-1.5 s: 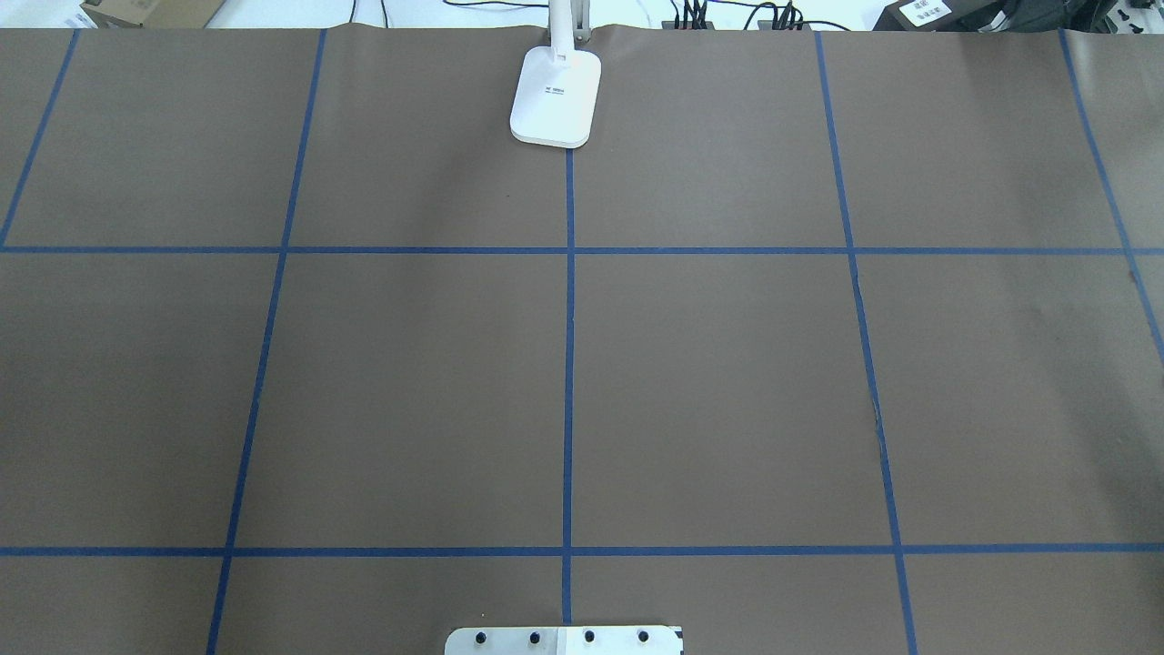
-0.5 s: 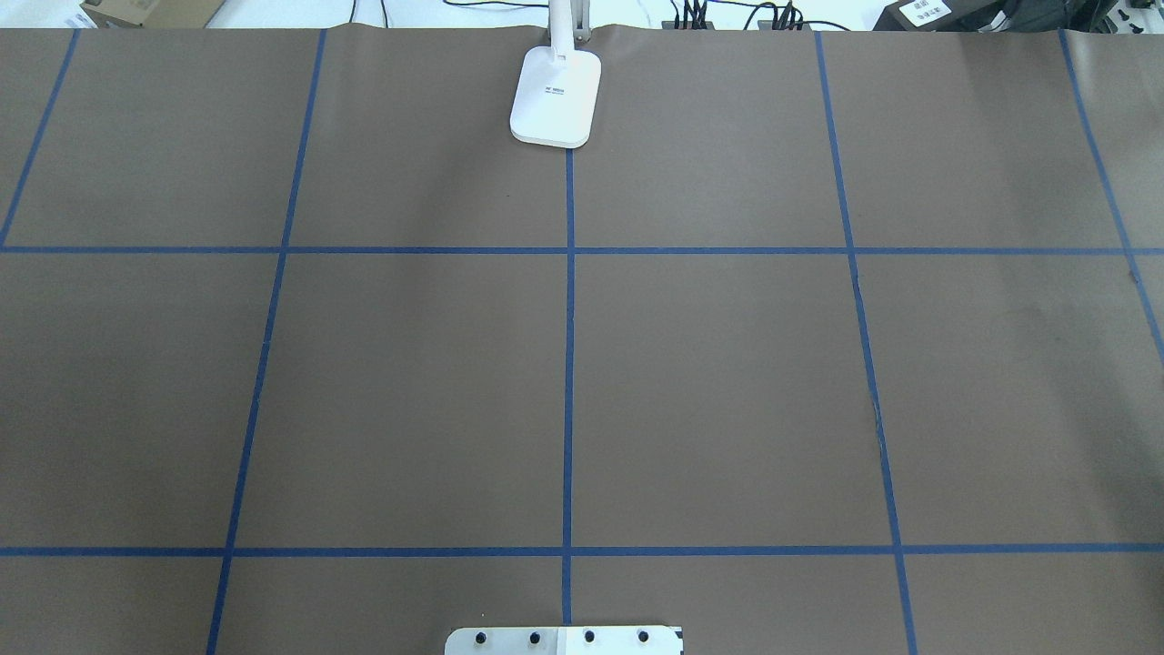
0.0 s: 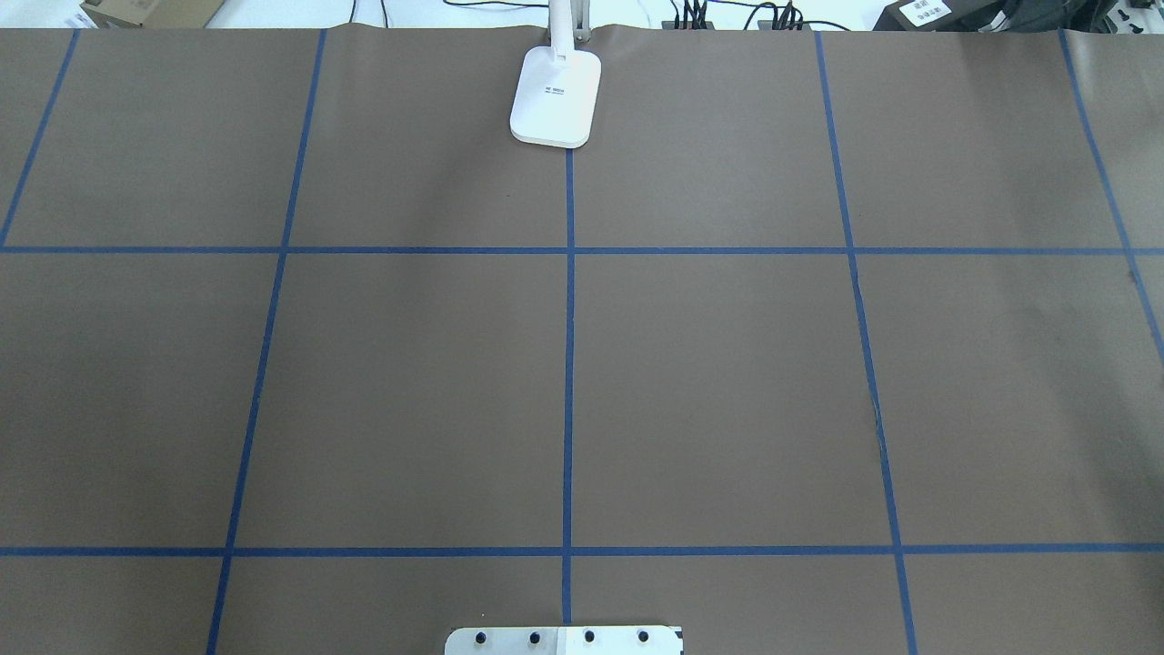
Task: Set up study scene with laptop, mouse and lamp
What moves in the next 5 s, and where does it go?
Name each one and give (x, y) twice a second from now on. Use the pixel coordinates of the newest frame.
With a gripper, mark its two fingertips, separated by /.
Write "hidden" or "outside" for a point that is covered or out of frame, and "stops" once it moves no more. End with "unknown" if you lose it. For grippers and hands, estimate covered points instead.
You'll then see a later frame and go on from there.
grey open laptop: hidden hidden hidden (18, 340) (175, 260) (327, 272) (439, 291) (527, 265) (518, 242) (509, 224) (500, 206)
robot's left gripper: outside outside outside outside outside (300, 169)/(302, 164) (471, 182)/(472, 177) (519, 148)/(520, 144) (504, 125)/(505, 121) (487, 99)/(487, 95) (482, 96)/(482, 92)

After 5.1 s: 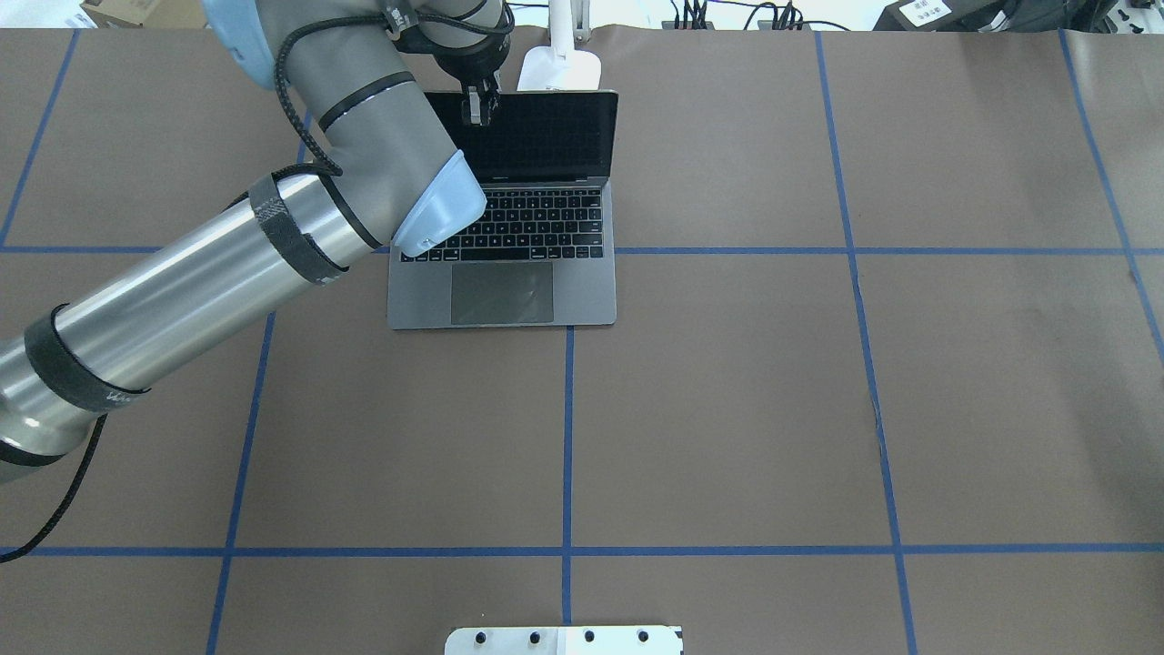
robot's left gripper: (481, 97)/(481, 94) (476, 101)/(477, 95) (468, 122)/(472, 78) (384, 185)/(406, 112) (228, 268)/(294, 207) (137, 320)/(221, 287) (122, 305)/(208, 282) (113, 286)/(200, 263) stops

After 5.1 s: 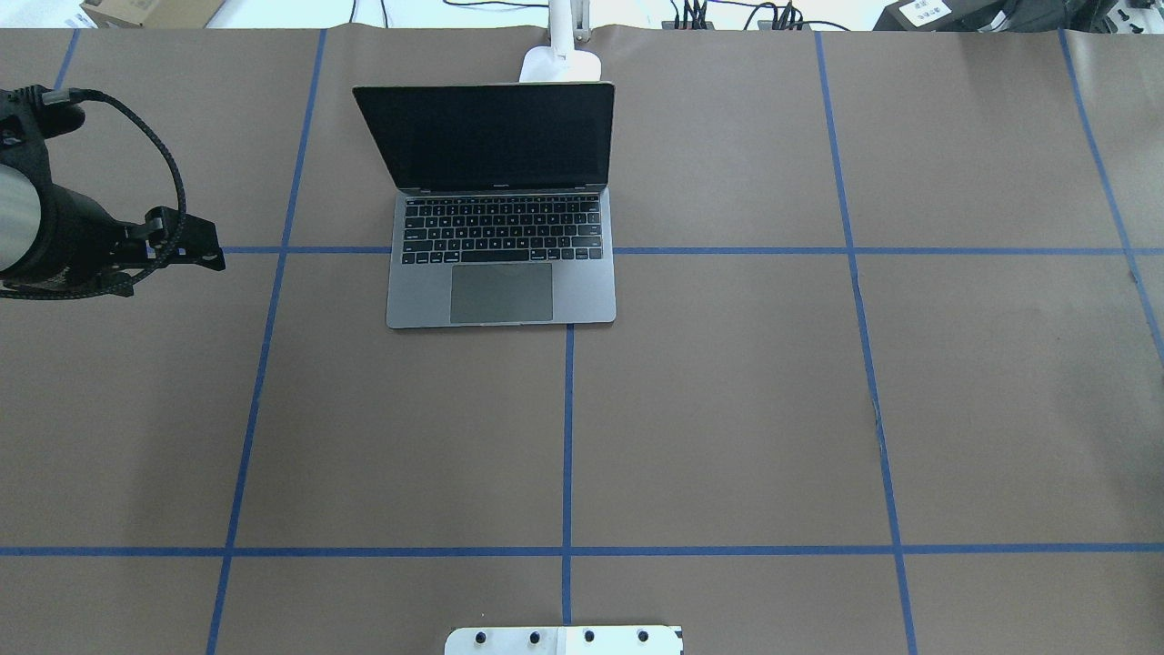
robot's right gripper: outside outside outside outside outside outside outside outside outside outside (1110, 259)/(1110, 259)

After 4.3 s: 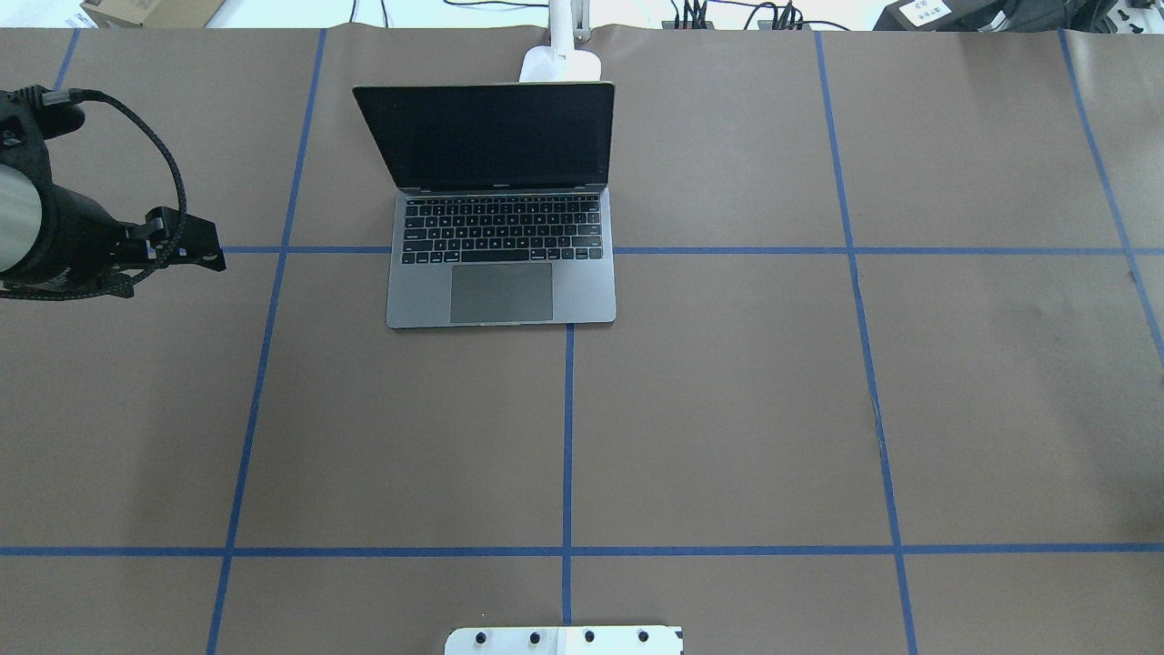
dark grey mouse pad: hidden hidden hidden (888, 269) (811, 249) (777, 243) (756, 241) (741, 240) (727, 239) (714, 238) (711, 238)
robot's right gripper: outside outside (994, 240)/(994, 240) (864, 234)/(864, 234) (781, 212)/(781, 212) (742, 209)/(743, 209) (726, 204)/(727, 204) (707, 188)/(710, 190) (683, 152)/(711, 177) (710, 137)/(736, 162) (809, 176)/(832, 197)

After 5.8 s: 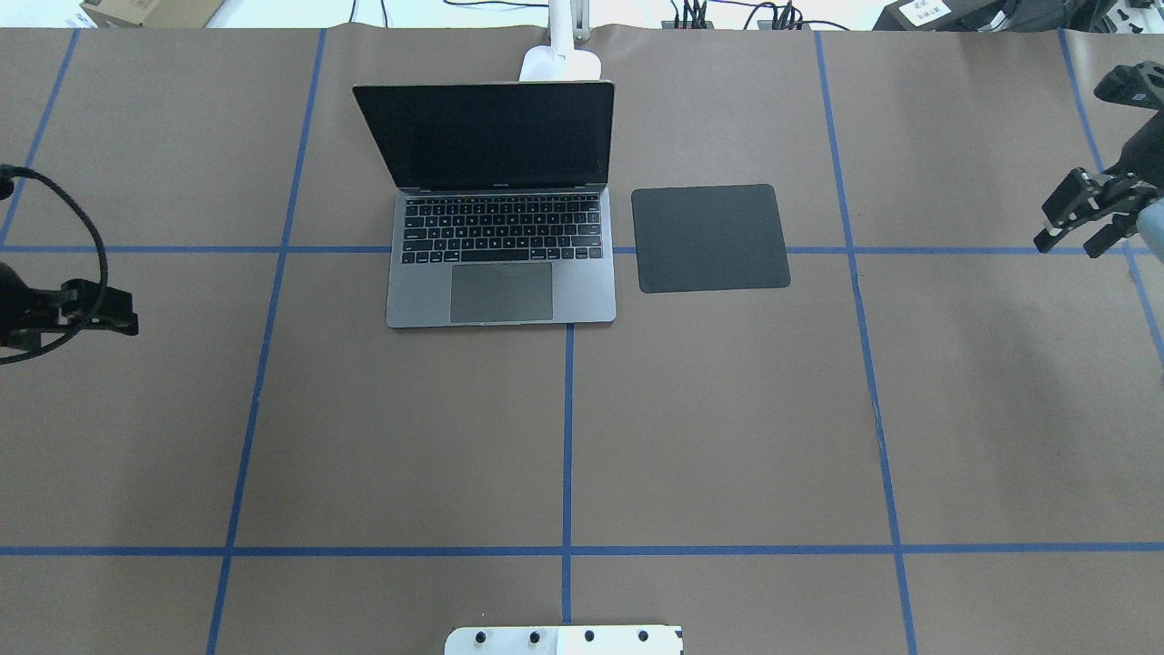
robot's left gripper: (15, 333)/(109, 319) outside outside outside outside outside outside outside outside outside outside
robot's right gripper: (1036, 246)/(1081, 252) (1096, 262)/(1154, 259) (1094, 256)/(1154, 250) (1089, 249)/(1150, 242) (1086, 245)/(1148, 237) stops

